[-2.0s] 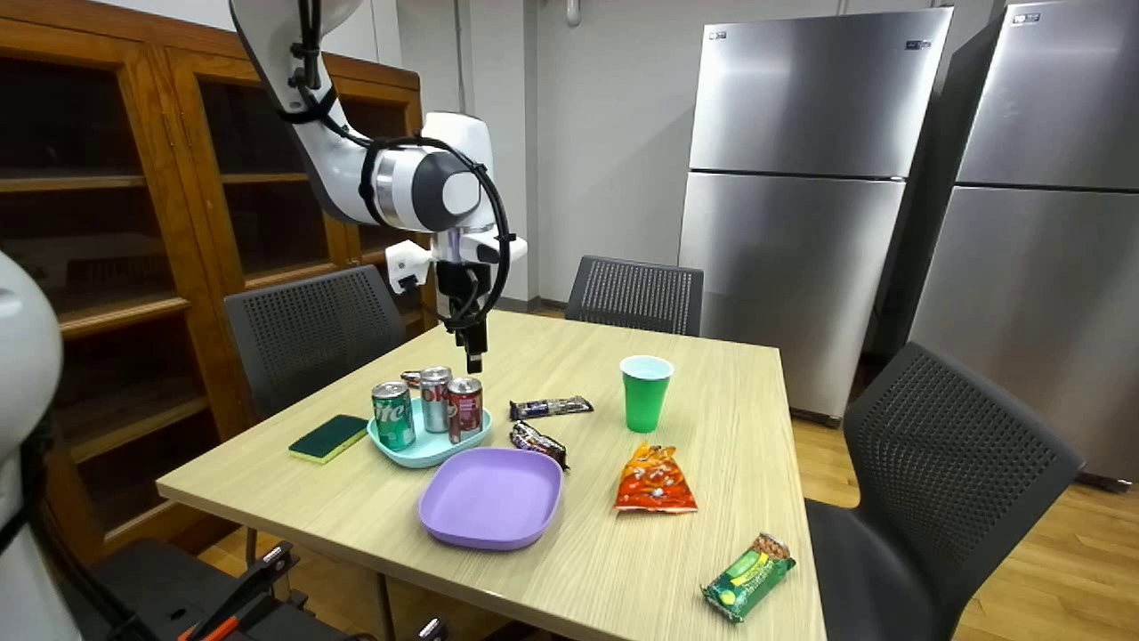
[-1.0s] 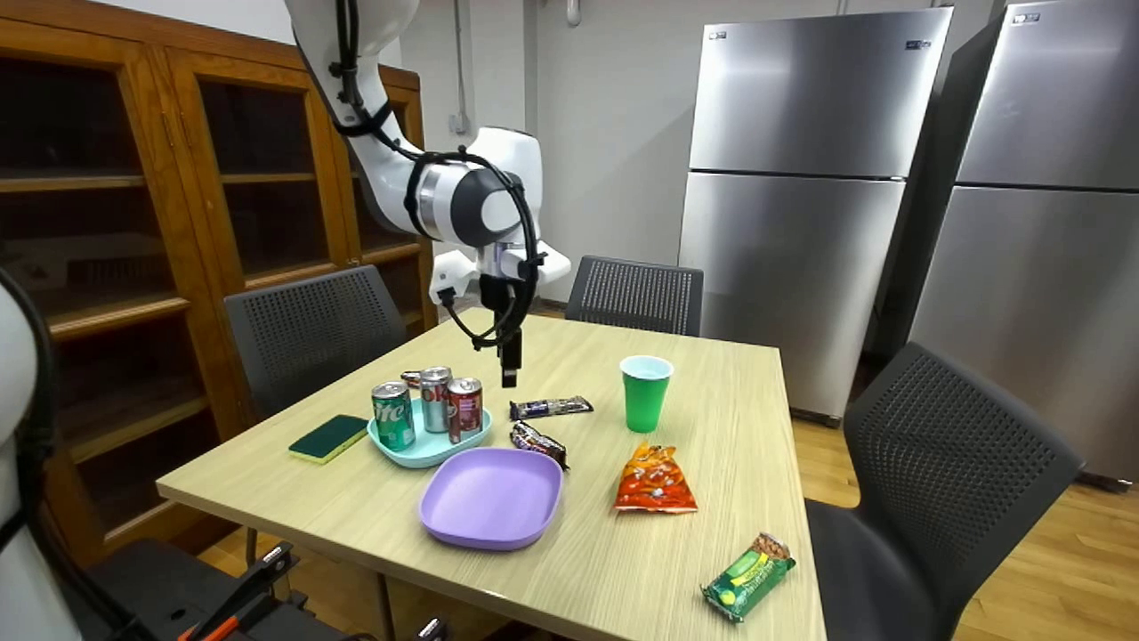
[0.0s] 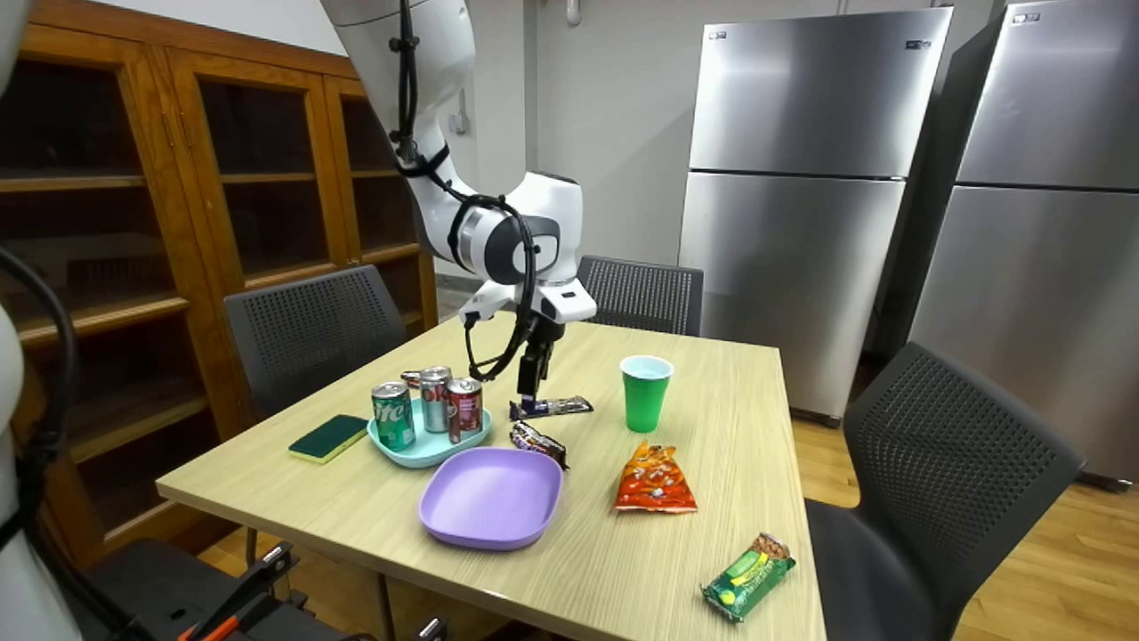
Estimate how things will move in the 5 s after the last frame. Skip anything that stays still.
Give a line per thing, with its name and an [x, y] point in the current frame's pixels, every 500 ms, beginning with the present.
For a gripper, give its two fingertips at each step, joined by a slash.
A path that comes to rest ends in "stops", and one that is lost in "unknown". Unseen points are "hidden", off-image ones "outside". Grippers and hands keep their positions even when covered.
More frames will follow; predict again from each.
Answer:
brown Snickers bar: [539, 445] [539, 445] [539, 445] [539, 445] [542, 442] [545, 439] [549, 431] [547, 413] [535, 412] [523, 429] [512, 446]
gripper: [530, 409]/[539, 380] [533, 412]/[545, 383] [518, 434]/[537, 406] [519, 441]/[539, 414] [521, 445]/[539, 421] [525, 438]/[532, 428] [527, 433]/[533, 425] [527, 414]/[531, 405] [508, 414]/[512, 405] [492, 437]/[497, 427] [486, 451]/[491, 441]

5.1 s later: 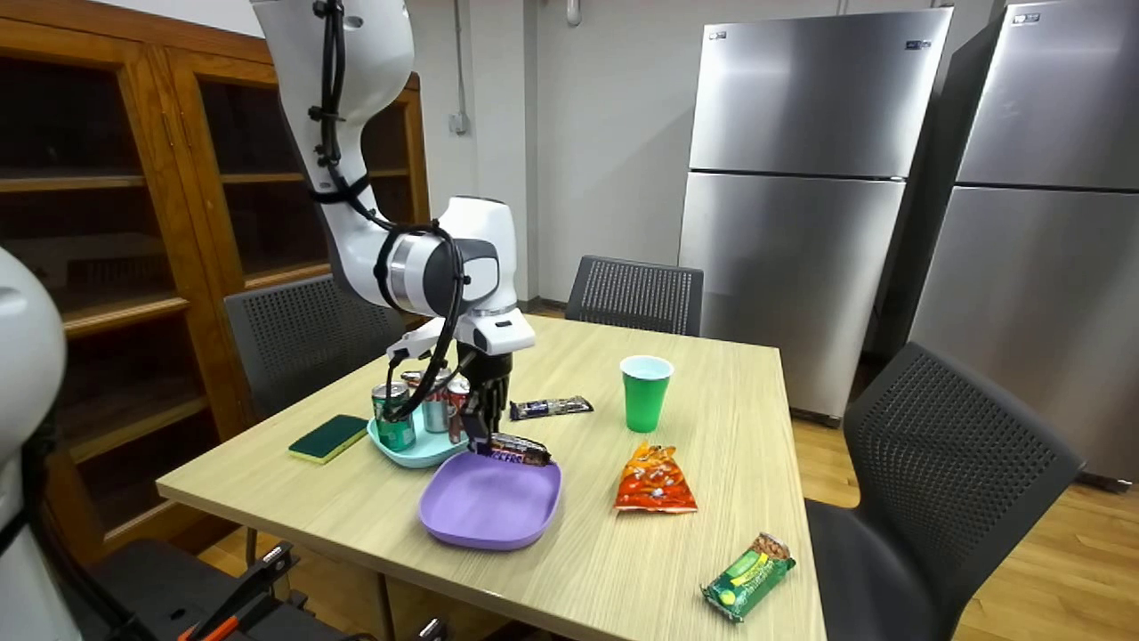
brown Snickers bar: [511, 449] [508, 459] [505, 470] stops
gripper: [486, 452]/[491, 442] [482, 464]/[495, 439] [513, 454]/[523, 421] [569, 467]/[557, 434] [584, 475]/[566, 444] [588, 480]/[569, 448] [662, 500]/[625, 464] [739, 523]/[683, 487] [778, 558]/[716, 522] [782, 584]/[719, 547] [786, 591]/[725, 555]

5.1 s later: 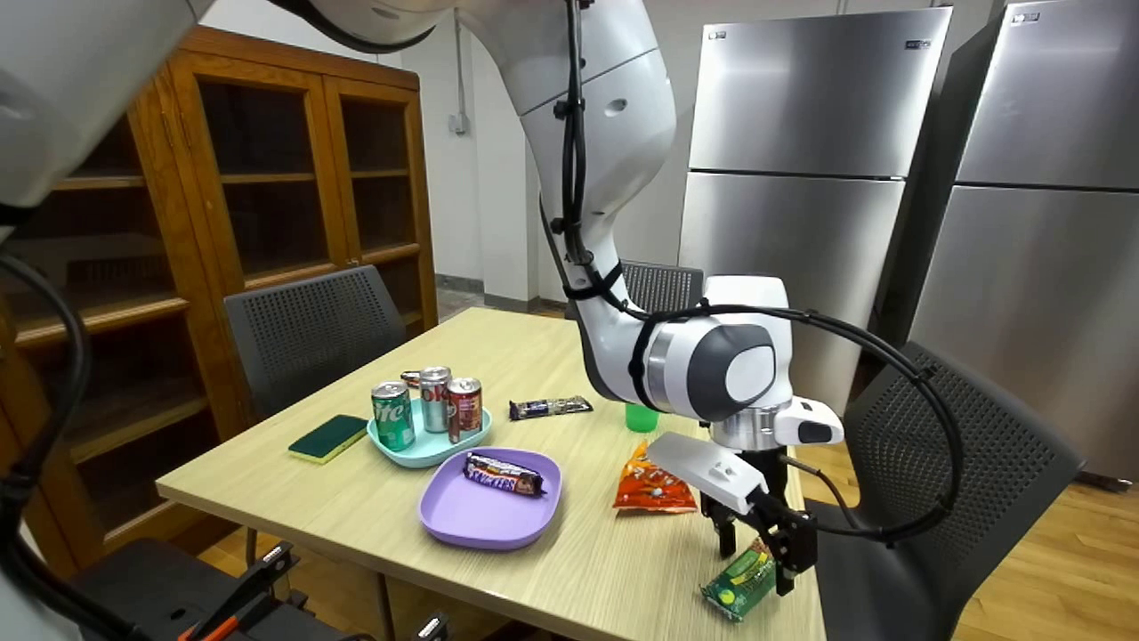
green granola bar: [747, 577] [745, 574] [742, 559] [710, 528] [641, 498] [565, 473] [512, 465] [498, 472] [498, 502] stops
gripper: [785, 592]/[728, 558] [766, 583]/[739, 566] [770, 567]/[745, 549] [739, 541]/[716, 522] [659, 509]/[645, 491] [581, 483]/[575, 468] [522, 476]/[522, 462] [506, 477]/[510, 463] [504, 479]/[513, 451] [522, 461]/[526, 433] [531, 451]/[533, 423]

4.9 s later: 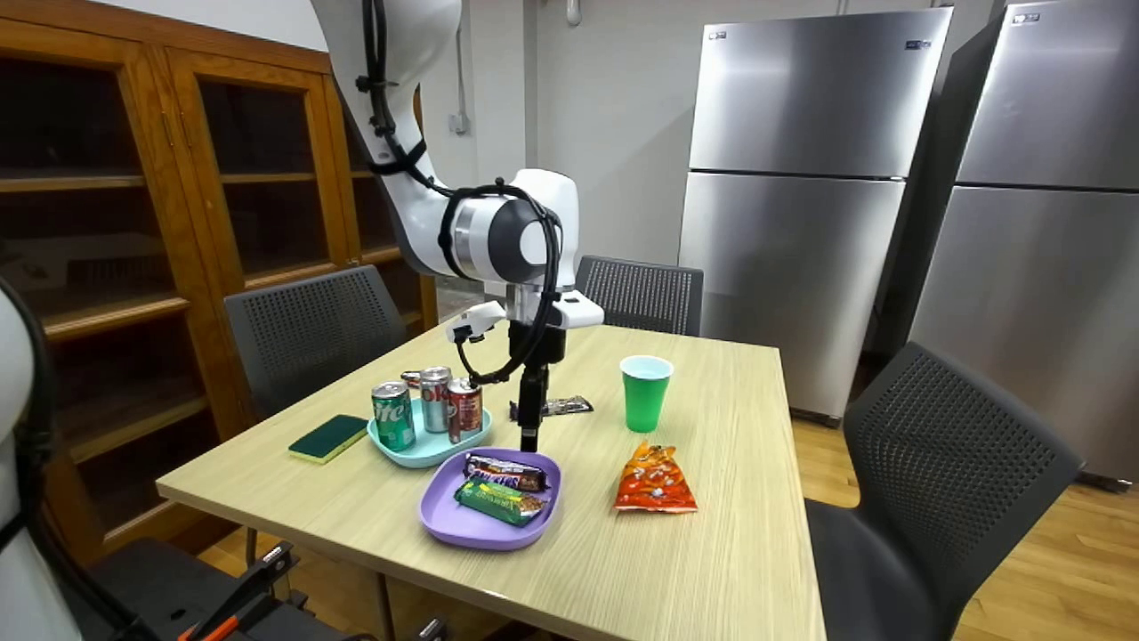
gripper: [531, 451]/[533, 423] [532, 451]/[533, 423] [540, 427]/[541, 401] [547, 415]/[546, 390] [542, 407]/[539, 385] [545, 413]/[541, 392] [548, 419]/[544, 397] [549, 419]/[544, 399] [548, 414]/[546, 406] [551, 411]/[551, 408] [557, 411]/[556, 409]

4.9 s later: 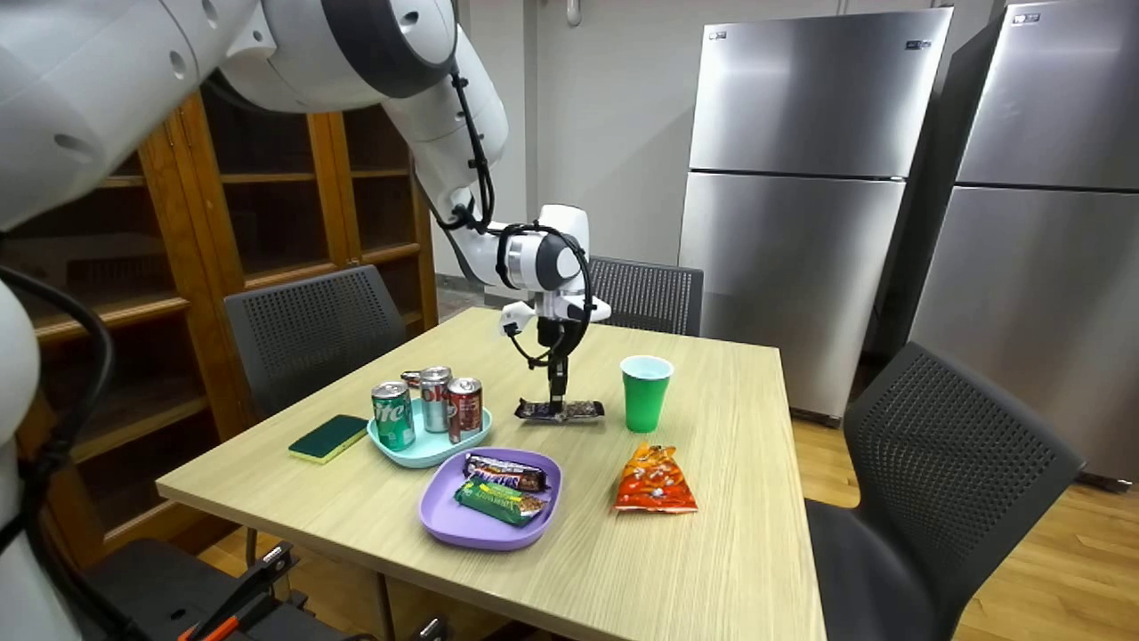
dark-wrapped nut bar: [559, 410] [547, 415] [532, 422] [510, 442] [493, 468] [489, 487] [485, 506] [482, 516] stops
gripper: [556, 412]/[556, 409] [552, 408]/[552, 406] [529, 424]/[528, 421] [504, 443]/[503, 440] [490, 468]/[490, 465] [488, 482]/[490, 479] [486, 494]/[488, 490] [486, 495]/[498, 478] [503, 448]/[515, 425] [511, 399]/[508, 376] [506, 370]/[489, 348]

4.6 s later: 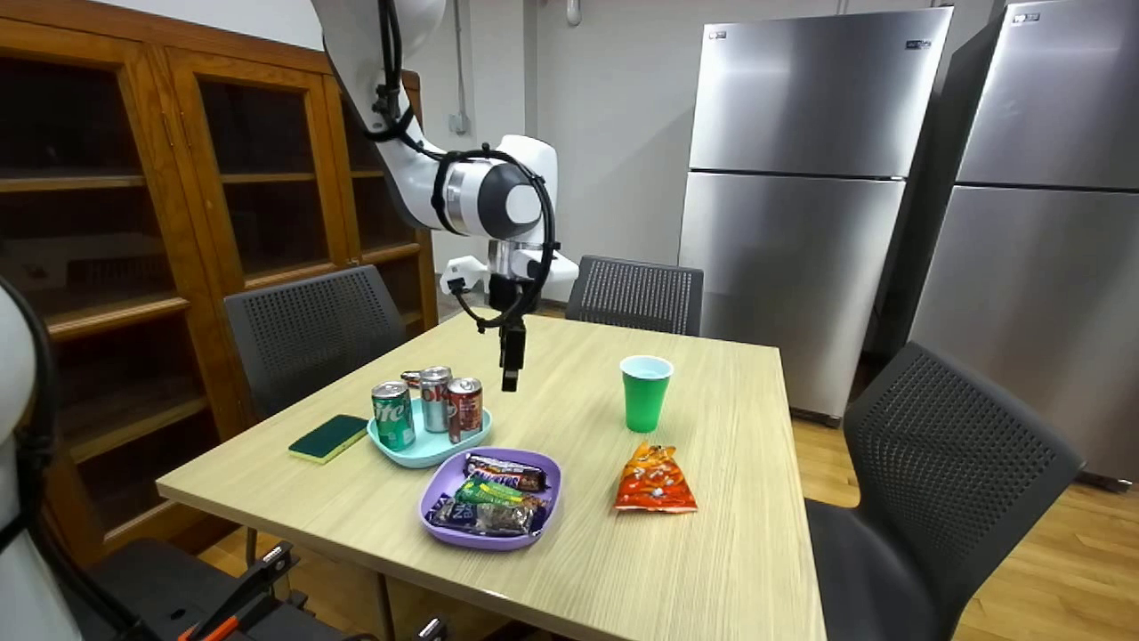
gripper: [511, 390]/[505, 368] [506, 369]/[488, 347] [507, 371]/[490, 350] [499, 364]/[484, 341] [461, 348]/[451, 326] [436, 341]/[436, 319] [431, 345]/[433, 323] [430, 346]/[432, 325] [415, 344]/[421, 323] [418, 353]/[426, 333] [418, 367]/[427, 349]

